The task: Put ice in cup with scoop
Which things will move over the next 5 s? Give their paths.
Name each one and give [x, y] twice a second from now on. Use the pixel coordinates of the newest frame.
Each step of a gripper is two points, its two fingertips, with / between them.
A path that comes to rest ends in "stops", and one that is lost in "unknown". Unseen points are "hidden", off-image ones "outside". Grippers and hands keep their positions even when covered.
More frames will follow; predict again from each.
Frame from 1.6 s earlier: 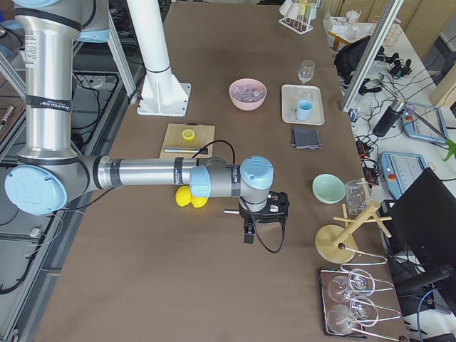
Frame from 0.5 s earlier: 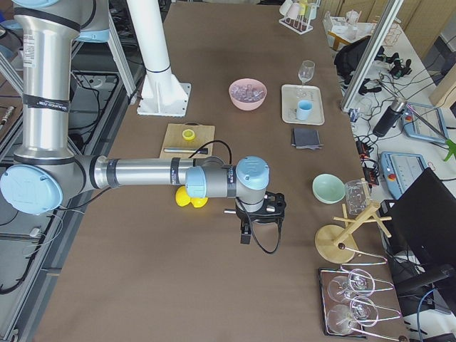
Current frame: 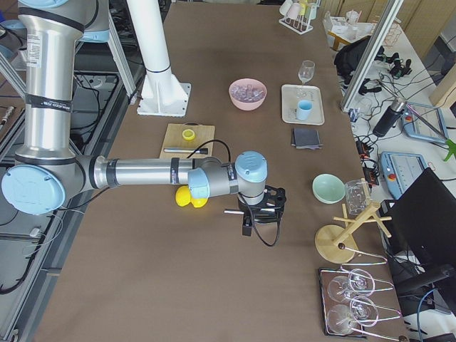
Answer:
metal scoop: [261, 212] [261, 212] [261, 212] [261, 212] [261, 212] [263, 202] [266, 188] [272, 169] [278, 150] [273, 132] [264, 117]
robot's left gripper: outside/[261, 5] outside/[261, 5] outside/[261, 6] [267, 9]/[263, 15] [267, 22]/[261, 27] [263, 35]/[254, 38] [258, 48]/[246, 47] [253, 62]/[239, 61] [252, 78]/[237, 77] [247, 87]/[232, 86] [249, 88]/[234, 87]
robot's right gripper: [252, 208]/[248, 231] [248, 197]/[246, 218] [242, 198]/[240, 219] [239, 204]/[237, 223] [236, 205]/[235, 220] [230, 208]/[230, 212] [240, 192]/[241, 196] [257, 170]/[260, 174] [259, 159]/[262, 162] [255, 145]/[259, 148] [250, 121]/[254, 123]

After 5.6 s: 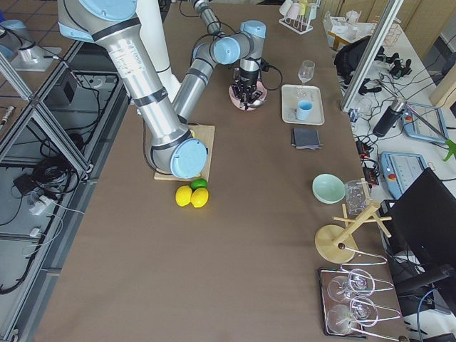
metal scoop: [252, 102] [248, 98] [244, 94] [242, 93] [242, 95] [243, 96] [244, 96] [246, 96] [246, 96] [246, 96] [250, 95]
robot's right gripper: [242, 108]/[246, 109] [235, 102]/[239, 104] [233, 94]/[237, 95] [233, 94]/[237, 95] [233, 98]/[237, 98] [237, 98]/[241, 98] [238, 105]/[242, 105] [237, 108]/[241, 109] [236, 116]/[240, 117] [233, 113]/[237, 114] [232, 107]/[236, 108]

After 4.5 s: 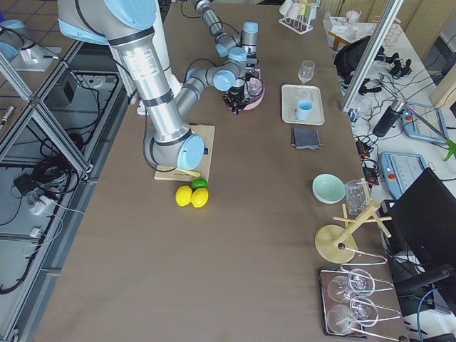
metal scoop: [247, 95] [251, 95] [255, 95] [270, 101] [286, 109] [294, 109] [298, 107] stops
robot's left gripper: [253, 88]/[238, 88] [253, 88]/[238, 87] [253, 87]/[239, 86] [254, 86]/[239, 85] [253, 81]/[238, 80] [253, 71]/[239, 70] [268, 52]/[255, 54] [276, 25]/[268, 31] [273, 9]/[268, 17] outside/[270, 2] outside
robot's right gripper: [233, 112]/[236, 113] [232, 107]/[236, 108] [240, 108]/[244, 109] [256, 120]/[259, 122] [267, 123]/[270, 126] [275, 115]/[278, 118] [283, 110]/[286, 113] [287, 110]/[290, 113] [285, 108]/[289, 110] stops

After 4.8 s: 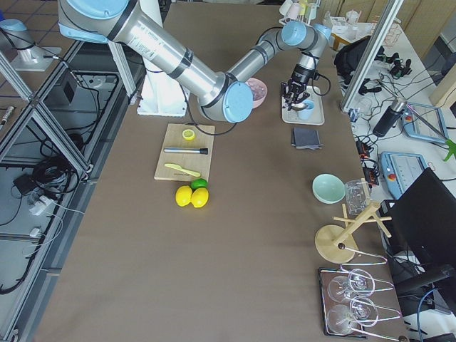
metal scoop: [299, 105] [299, 105] [299, 104] [298, 105] [296, 126] [294, 146] [274, 189] [266, 213] [259, 225] [256, 228] [256, 228]
robot's right gripper: [284, 109]/[287, 111] [284, 108]/[288, 110] [286, 107]/[290, 109] [286, 106]/[290, 108] [283, 113]/[286, 116] [267, 152]/[269, 155] [242, 190]/[243, 194] [232, 218]/[231, 223] [230, 223]/[230, 229] [234, 216]/[232, 238] [233, 223]/[231, 248]

